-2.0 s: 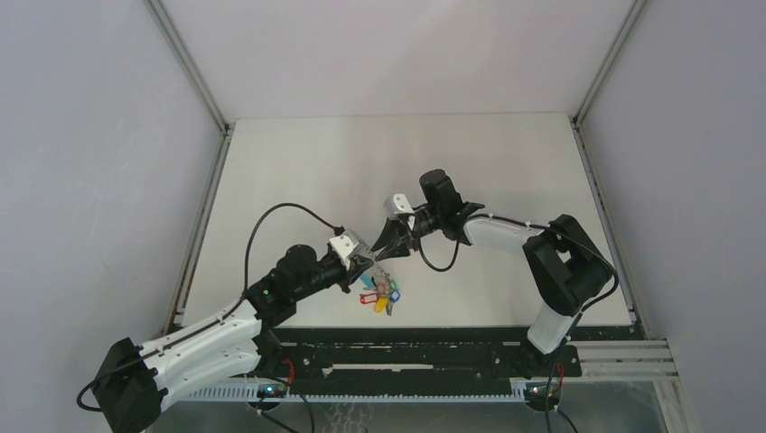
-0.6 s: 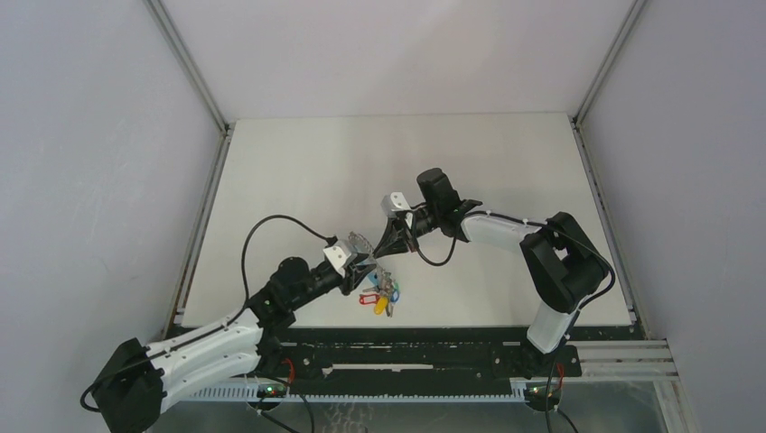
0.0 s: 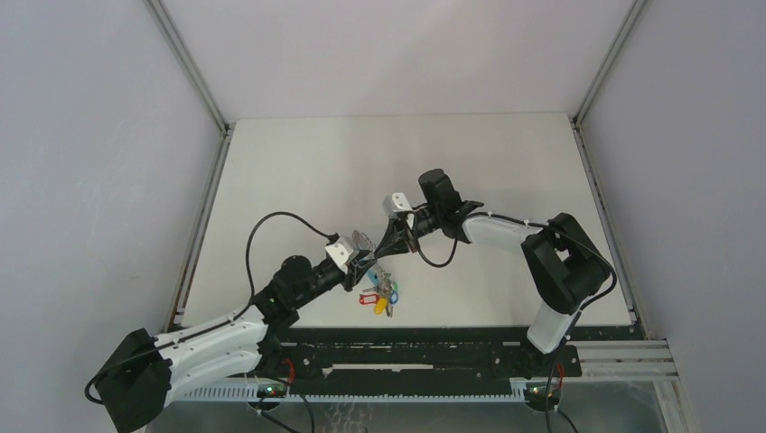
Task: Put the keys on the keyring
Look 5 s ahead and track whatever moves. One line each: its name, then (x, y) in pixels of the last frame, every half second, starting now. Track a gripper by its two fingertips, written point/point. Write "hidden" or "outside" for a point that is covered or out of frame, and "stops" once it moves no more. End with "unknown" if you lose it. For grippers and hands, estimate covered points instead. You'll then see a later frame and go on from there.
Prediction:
key with yellow tag: hidden hidden hidden hidden (390, 242) (390, 242) (390, 242) (390, 241) (390, 240) (391, 241) (415, 262)
robot's left gripper: (371, 252)/(376, 258) (375, 255)/(375, 255) (369, 257)/(369, 257) (364, 254)/(364, 254) stops
robot's right gripper: (373, 256)/(373, 255) (374, 254)/(374, 253) (386, 249)/(385, 239) (395, 238)/(402, 227) (391, 235)/(400, 226) (394, 239)/(404, 230) (401, 253)/(406, 249) (399, 245)/(404, 240) (400, 240)/(403, 236) (401, 239)/(401, 239) (416, 254)/(416, 254)

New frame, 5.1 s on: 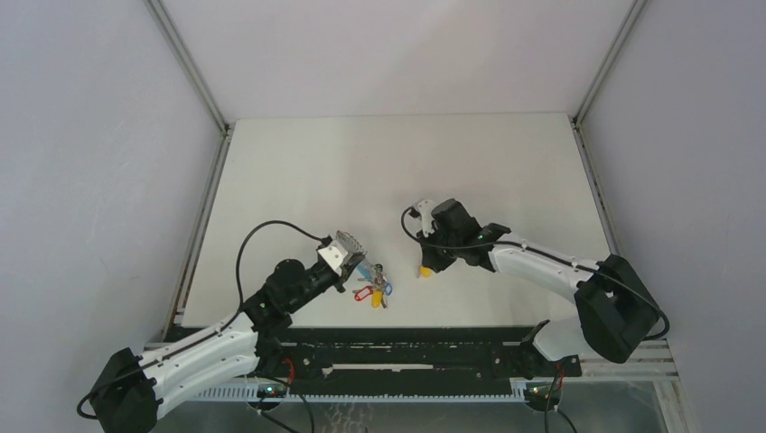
robot's right gripper: (423, 264)/(423, 264) (440, 274)/(441, 274) (433, 262)/(433, 261) (427, 258)/(432, 254) (434, 262)/(439, 259) (431, 258)/(434, 256) (429, 257)/(432, 256) (428, 257)/(428, 257) (417, 250)/(418, 250) (424, 254)/(424, 253) (425, 253)/(430, 249)

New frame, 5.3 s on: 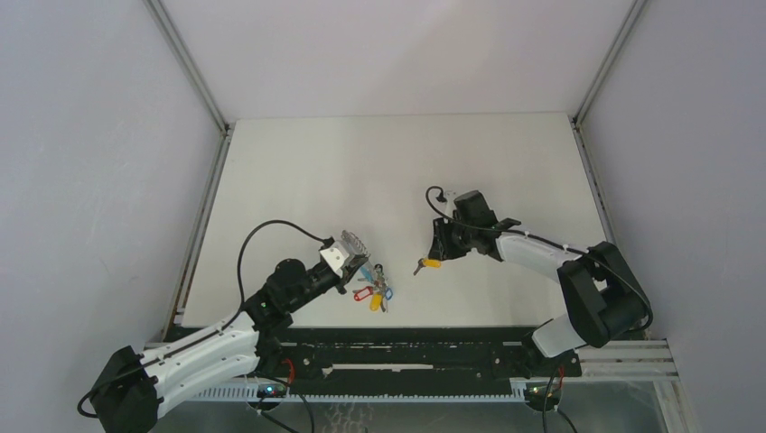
key with yellow tag: (427, 264) (427, 264) (427, 264) (427, 264) (427, 265) (426, 266) (426, 266) (425, 264) (416, 251) (407, 257) (399, 264)
robot's left gripper: (367, 257)/(367, 257) (367, 257)/(367, 257) (367, 257)/(367, 257) (367, 257)/(367, 257) (367, 257)/(367, 257) (367, 257)/(367, 257) (367, 257)/(367, 257) (368, 257)/(368, 257) (374, 262)/(374, 262) (381, 269)/(381, 269) (381, 268)/(381, 268)
robot's right gripper: (429, 256)/(435, 254) (425, 249)/(431, 248) (426, 253)/(430, 253) (424, 255)/(428, 255) (422, 256)/(425, 256) (420, 256)/(422, 256) (421, 259)/(423, 259) (422, 261)/(423, 261) (417, 247)/(417, 246) (408, 255)/(408, 254) (396, 264)/(396, 263)

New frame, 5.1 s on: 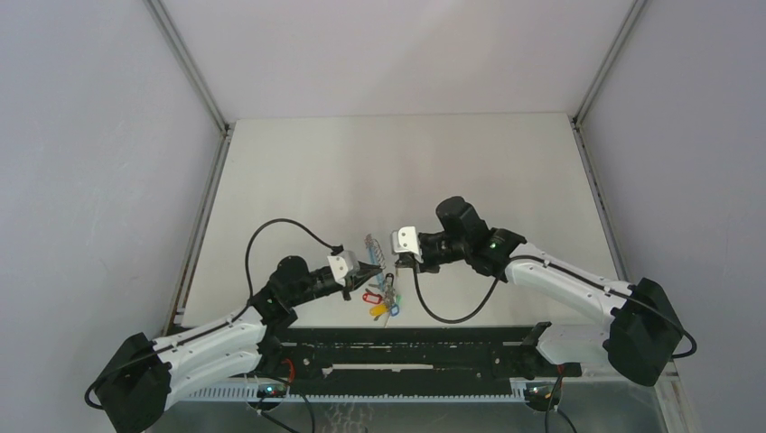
robot's left gripper: (381, 268)/(381, 268) (383, 271)/(383, 271) (384, 273)/(384, 273) (385, 275)/(385, 275) (385, 275)/(385, 275) (385, 277)/(385, 277) (386, 279)/(386, 279) (386, 275)/(386, 275) (381, 265)/(381, 265) (377, 259)/(377, 259) (375, 253)/(375, 253)
robot's right gripper: (395, 266)/(395, 265) (393, 268)/(393, 267) (392, 271)/(392, 270) (393, 273)/(392, 273) (392, 274)/(392, 273) (393, 275)/(392, 275) (391, 276)/(391, 275) (390, 277)/(389, 276) (388, 272)/(388, 271) (383, 268)/(383, 268) (378, 268)/(378, 267)

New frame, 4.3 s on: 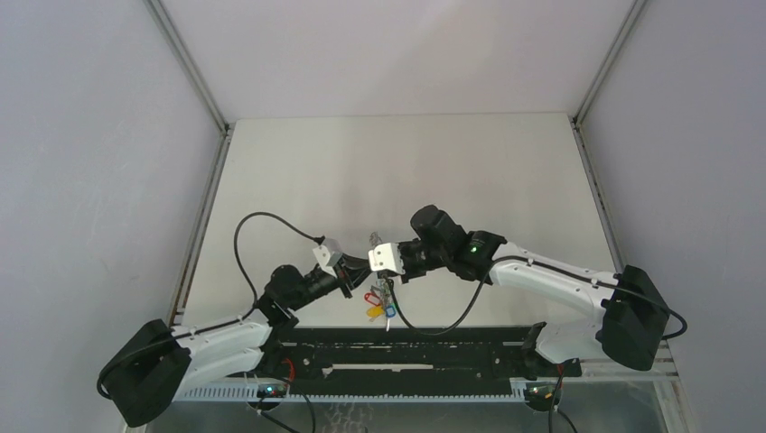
key with yellow tag: hidden hidden hidden hidden (387, 270) (387, 271) (387, 272) (387, 274) (393, 274) (405, 272) hidden
robot's left gripper: (379, 261)/(379, 261) (375, 256)/(375, 256) (376, 253)/(376, 253) (377, 254)/(377, 254) (380, 257)/(380, 257) (381, 258)/(381, 258) (381, 258)/(381, 258) (381, 258)/(381, 258) (380, 256)/(384, 262) (386, 253)/(391, 263) (394, 258)/(398, 270)
robot's right gripper: (386, 268)/(386, 268) (379, 267)/(379, 267) (378, 271)/(378, 269) (394, 263)/(394, 257) (389, 260)/(388, 257) (385, 260)/(385, 257) (385, 264)/(384, 260) (384, 263)/(383, 262) (392, 262)/(392, 262) (403, 261)/(403, 260) (405, 265)/(405, 264)

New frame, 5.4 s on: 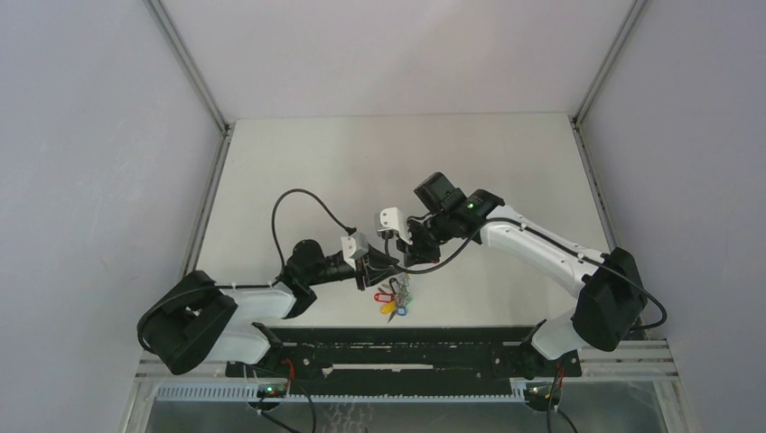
robot's left gripper: (399, 261)/(401, 268) (403, 265)/(403, 265) (403, 258)/(403, 258) (400, 254)/(400, 254) stops

